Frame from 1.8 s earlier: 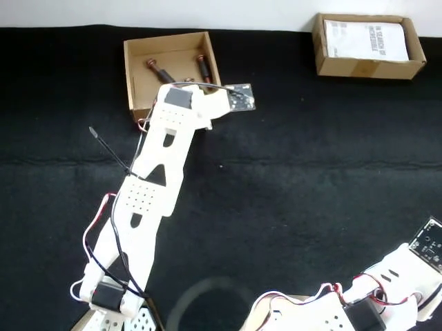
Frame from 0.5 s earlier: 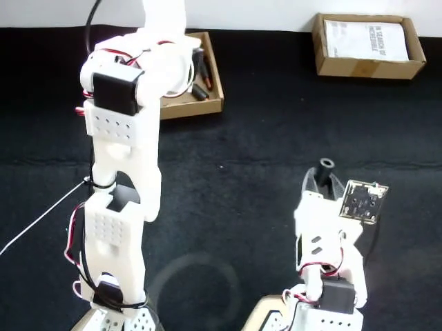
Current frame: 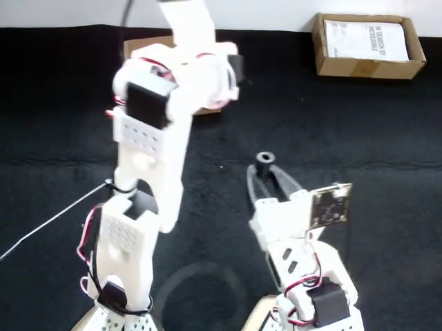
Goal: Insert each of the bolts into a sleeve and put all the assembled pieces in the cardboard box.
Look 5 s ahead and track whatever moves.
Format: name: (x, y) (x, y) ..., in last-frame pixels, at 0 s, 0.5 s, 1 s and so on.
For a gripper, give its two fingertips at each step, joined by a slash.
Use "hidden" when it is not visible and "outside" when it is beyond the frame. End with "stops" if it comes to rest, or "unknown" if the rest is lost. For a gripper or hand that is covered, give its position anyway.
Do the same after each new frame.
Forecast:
copper bolt: hidden hidden hidden (225, 106) hidden hidden hidden hidden (266, 157) (266, 157) (269, 125)
black sleeve: (264, 165) (247, 170) (248, 168) (250, 165) (250, 165) (250, 165) (251, 165) hidden (264, 161) (264, 161) (268, 131)
left gripper: (203, 81)/(213, 87) (228, 94)/(238, 100) (223, 97)/(236, 104) (218, 99)/(234, 108) (234, 120)/(247, 128) (247, 137)/(258, 144) (248, 141)/(259, 148) (244, 146)/(257, 155) (251, 158)/(271, 172) (229, 166)/(242, 172) (107, 150)/(115, 152)
right gripper: (253, 166)/(272, 167) (235, 172)/(255, 169) (237, 169)/(256, 166) (239, 165)/(258, 164) (240, 165)/(258, 163) (240, 165)/(258, 163) (240, 165)/(259, 163) (252, 160)/(271, 159) (253, 158)/(273, 159) (254, 158)/(274, 158) (256, 128)/(276, 128)

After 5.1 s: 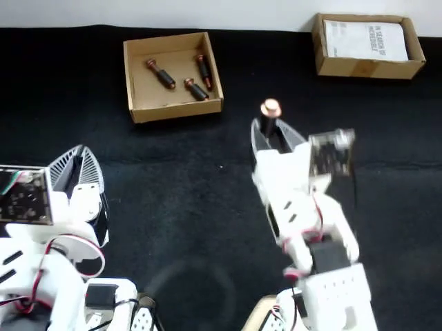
copper bolt: (269, 117) (233, 61) hidden hidden (178, 100) stops
black sleeve: (269, 123) (233, 65) hidden hidden (172, 100) stops
assembled bolt and sleeve: (161, 74) (161, 74) (161, 74) (160, 73) (160, 73) (159, 77) (156, 87) (155, 90) stops
left gripper: (79, 146)/(85, 147) (31, 180)/(37, 180) (46, 197)/(52, 196) (55, 206)/(61, 205) (63, 215)/(69, 215) (83, 223)/(88, 223) (99, 228)/(104, 228) (105, 228)/(111, 228) (114, 229)/(119, 229) stops
right gripper: (256, 120)/(277, 120) (222, 69)/(241, 65) (178, 86)/(190, 79) (177, 89)/(191, 80) (176, 92)/(193, 81) (190, 88)/(205, 80) (221, 80)/(231, 78) (243, 122)/(251, 120) (260, 174)/(266, 173) (286, 216)/(292, 216) (297, 240)/(303, 240)

